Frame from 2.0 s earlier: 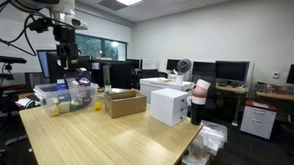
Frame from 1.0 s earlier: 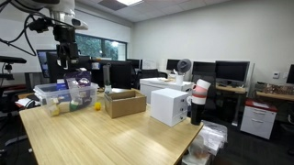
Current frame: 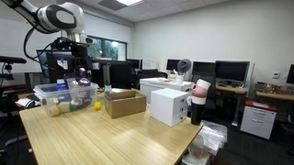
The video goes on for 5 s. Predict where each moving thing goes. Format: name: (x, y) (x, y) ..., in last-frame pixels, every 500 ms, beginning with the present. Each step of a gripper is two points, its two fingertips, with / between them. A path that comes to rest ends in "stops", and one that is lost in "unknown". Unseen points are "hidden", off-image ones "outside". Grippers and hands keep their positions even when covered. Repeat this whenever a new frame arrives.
gripper: (88, 78)/(79, 77) (97, 75)/(88, 75) (102, 74)/(93, 74) (102, 73)/(92, 72) (97, 74)/(89, 74) (90, 80)/(87, 79) (83, 88)/(83, 88) (79, 88)/(78, 88) (58, 87)/(57, 87) (47, 91)/(47, 91) (52, 94)/(52, 94)

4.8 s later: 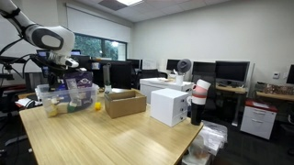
clear plastic bin with toys and packets: (68, 99) (66, 99) (63, 102) (61, 106) (60, 108) (61, 108) (62, 109) (62, 109) (62, 109) (63, 109) (67, 111)
gripper: (51, 94)/(51, 93) (54, 96)/(54, 96) (62, 98)/(62, 98) (76, 100)/(76, 100) (87, 98)/(87, 99) (98, 96)/(98, 96) (100, 89)/(100, 90) (79, 88)/(79, 88) (67, 95)/(67, 95) (70, 102)/(69, 102) (80, 104)/(80, 103)

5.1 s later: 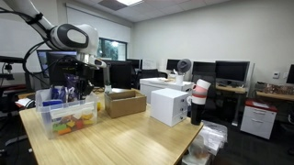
gripper: (82, 104)/(82, 103) (93, 103)/(93, 103) (102, 103)/(102, 103) (105, 96)/(103, 96) (100, 77)/(96, 77) (95, 73)/(88, 72) (91, 82)/(83, 79) (92, 83)/(84, 81) (92, 88)/(84, 85) (97, 88)/(89, 87) (101, 89)/(94, 88)

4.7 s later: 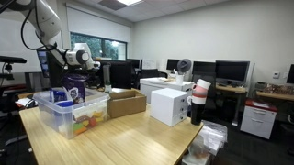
gripper: (98, 89)/(91, 87) (102, 89)/(95, 88) (105, 89)/(99, 87) (106, 89)/(100, 88) (106, 89)/(101, 88) (109, 89)/(103, 88) (111, 89)/(105, 88) (112, 88)/(106, 87) (111, 88)/(108, 87) stops

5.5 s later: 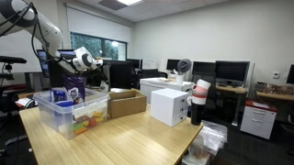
small white and green soft item: (104, 86) (103, 81) (95, 81) (88, 83) hidden hidden hidden hidden hidden hidden hidden
gripper: (108, 84)/(105, 83) (107, 78)/(103, 78) (100, 77)/(96, 77) (92, 78)/(88, 77) (84, 83)/(81, 82) (71, 88)/(66, 86) (67, 94)/(63, 92) (72, 96)/(67, 94) (71, 96)/(65, 94) (65, 95)/(58, 92) (70, 86)/(60, 85)

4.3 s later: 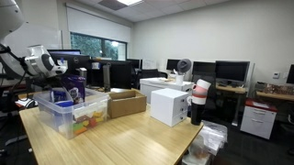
gripper: (67, 97)/(60, 94) (69, 89)/(61, 87) (70, 85)/(59, 84) (71, 87)/(58, 85) (70, 91)/(56, 89) (71, 94)/(57, 93) (70, 95)/(61, 95) (70, 95)/(61, 95) (75, 91)/(66, 92) (81, 80)/(74, 81) (85, 71)/(78, 72)

